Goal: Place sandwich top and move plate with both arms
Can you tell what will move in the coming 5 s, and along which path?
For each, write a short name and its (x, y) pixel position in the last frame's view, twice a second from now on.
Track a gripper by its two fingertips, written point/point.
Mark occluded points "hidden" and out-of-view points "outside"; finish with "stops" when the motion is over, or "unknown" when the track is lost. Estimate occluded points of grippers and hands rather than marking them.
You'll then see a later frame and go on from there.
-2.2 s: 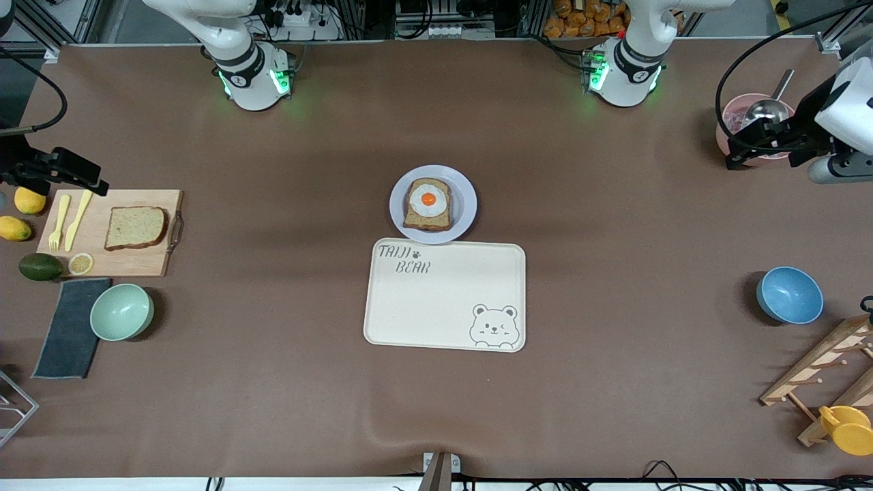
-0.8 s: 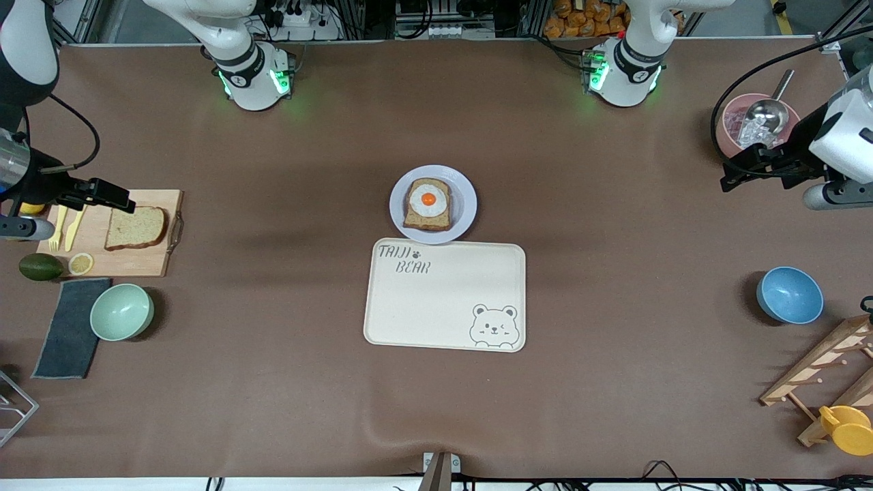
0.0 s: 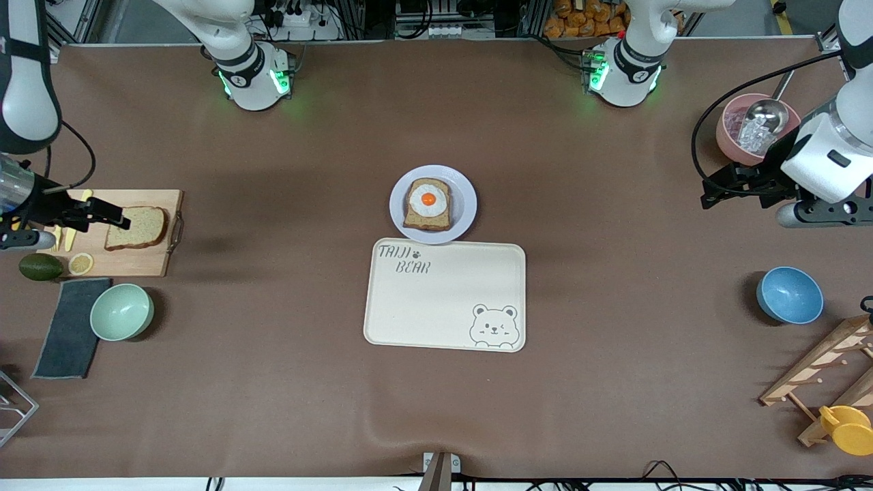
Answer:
robot's left gripper: (705, 204)/(759, 203) (688, 213)/(738, 215) (652, 232)/(695, 234) (618, 240)/(660, 244) (609, 242)/(650, 246) (609, 243)/(649, 246) (606, 245)/(645, 247) (595, 242)/(634, 246) (592, 245)/(632, 250) (598, 256)/(637, 259) (634, 266)/(672, 267)
robot's right gripper: (90, 227)/(127, 225) (92, 224)/(123, 220) (94, 220)/(119, 215) (96, 221)/(118, 216) (105, 227)/(121, 223) (103, 230)/(119, 225) (108, 231)/(122, 226) (112, 230)/(120, 227) (115, 230)/(117, 229) (111, 231)/(112, 230) (120, 232)/(122, 231)

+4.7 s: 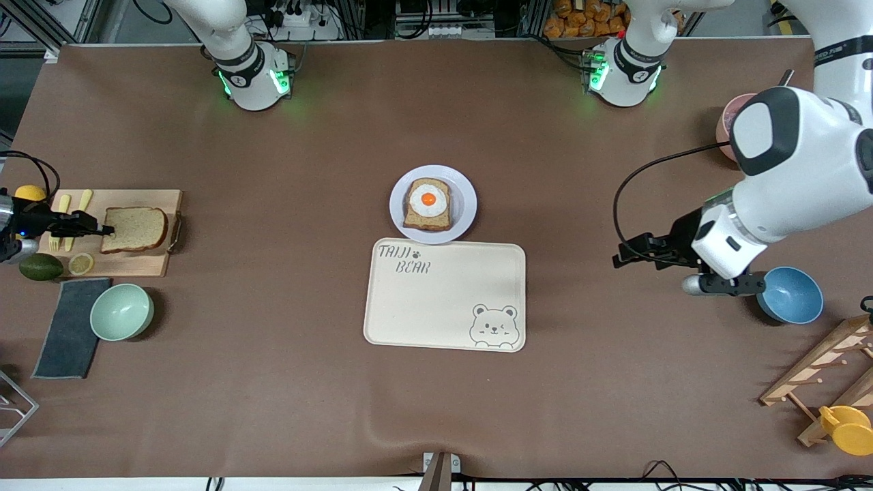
plain bread slice: (134, 229) (156, 234) (189, 241) (225, 237) (286, 231) (351, 224) (396, 209) (419, 198) (429, 196) stops
robot's left gripper: (617, 264)/(655, 265) (637, 265)/(676, 265) (623, 259)/(661, 261) (607, 254)/(643, 257) (604, 250)/(639, 253) (599, 251)/(634, 254) (584, 251)/(617, 253) (569, 246)/(598, 245) (555, 232)/(581, 235) (547, 219)/(571, 225) (539, 212)/(556, 219)
robot's right gripper: (112, 232)/(113, 231) (133, 236)/(134, 235) (164, 243)/(166, 242) (202, 238)/(203, 237) (257, 234)/(259, 233) (328, 227)/(330, 227) (368, 210)/(371, 209) (396, 195)/(398, 195) (405, 194)/(408, 194) (404, 195)/(412, 194) (400, 196)/(417, 195)

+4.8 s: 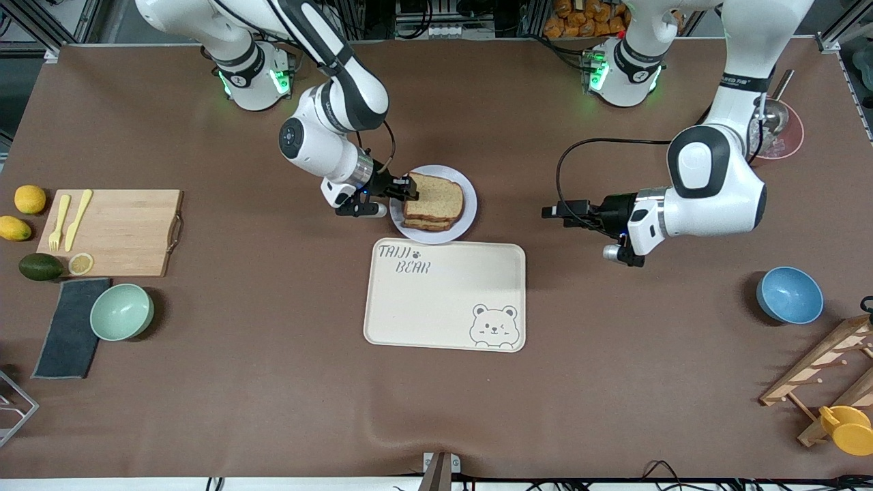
robot's left gripper: (543, 214)/(563, 222) (532, 207)/(546, 216) (508, 207)/(517, 213) (496, 205)/(505, 210) (491, 202)/(499, 208) (481, 200)/(487, 206) (477, 199)/(482, 204) (471, 201)/(476, 205) (466, 205)/(471, 209) stops
robot's right gripper: (403, 196)/(416, 196) (395, 197)/(413, 196) (361, 207)/(380, 209) (286, 223)/(307, 225) (259, 227)/(283, 229) (206, 237)/(236, 240) (152, 232)/(192, 232) (105, 205)/(153, 204) (68, 214)/(123, 214) (59, 216)/(114, 217) (62, 218)/(116, 219)

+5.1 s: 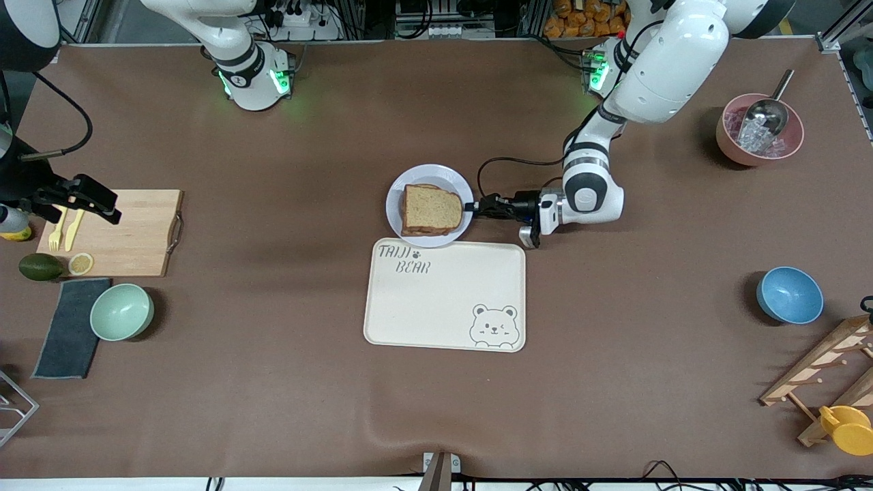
plain bread slice: (432, 209) (422, 207) (413, 206) (419, 220) (428, 247) (440, 272) (449, 291) (449, 296) stops
white round plate: (430, 206) (421, 204) (412, 203) (417, 218) (425, 244) (436, 266) (445, 283) (446, 289) stops
bread slice with fried egg: (424, 210) (415, 209) (407, 207) (412, 223) (419, 251) (432, 272) (441, 289) (443, 294) stops
robot's left gripper: (465, 207)/(466, 208) (458, 206)/(458, 206) (447, 201)/(447, 202) (454, 211)/(454, 212) (465, 240)/(465, 240) (481, 271)/(481, 272) (484, 278)/(484, 278) (483, 283)/(484, 283) (484, 283)/(486, 285) (485, 281)/(489, 285) (479, 278)/(483, 280)

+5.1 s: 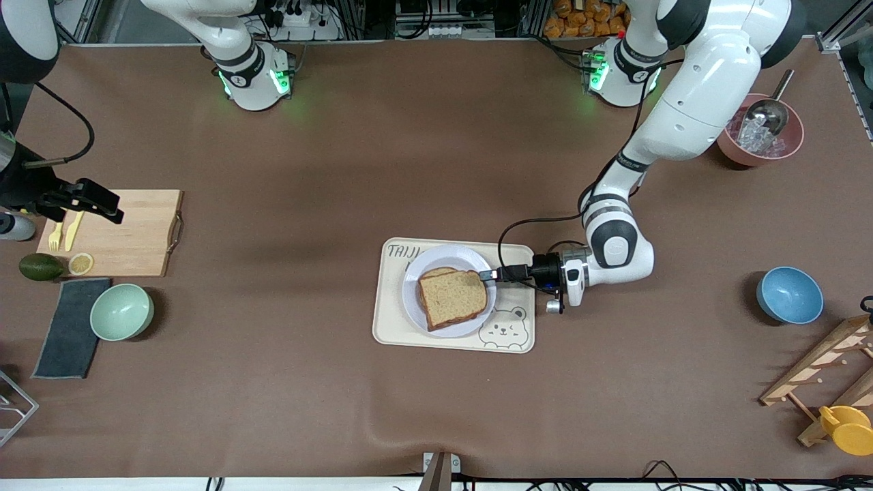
robot's left gripper: (480, 277)/(486, 278) (486, 275)/(494, 276) (494, 272)/(507, 271) (519, 266)/(543, 267) (573, 254)/(611, 260) (628, 222)/(678, 228) (687, 218)/(745, 219) (709, 205)/(772, 204) (715, 196)/(779, 195) (724, 179)/(790, 176) (725, 171)/(789, 168)

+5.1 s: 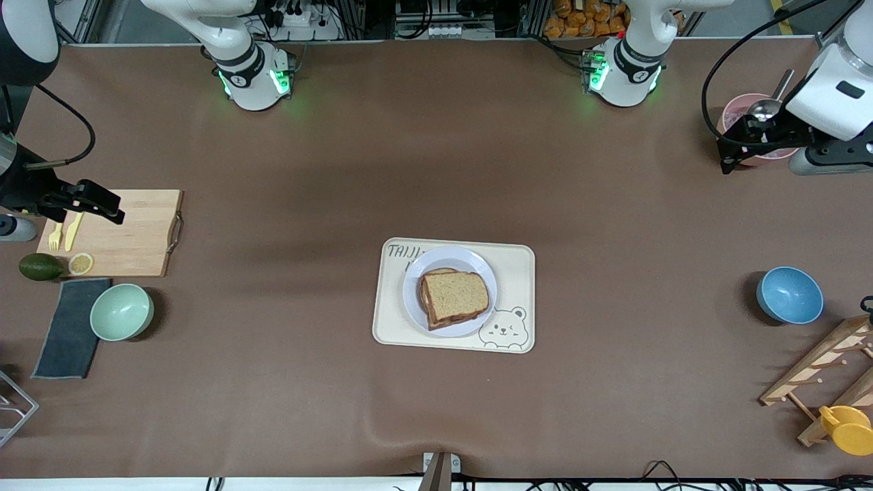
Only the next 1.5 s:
robot's left gripper: (725, 170)/(789, 167) (716, 164)/(780, 162) (705, 167)/(764, 163) (708, 170)/(764, 165)

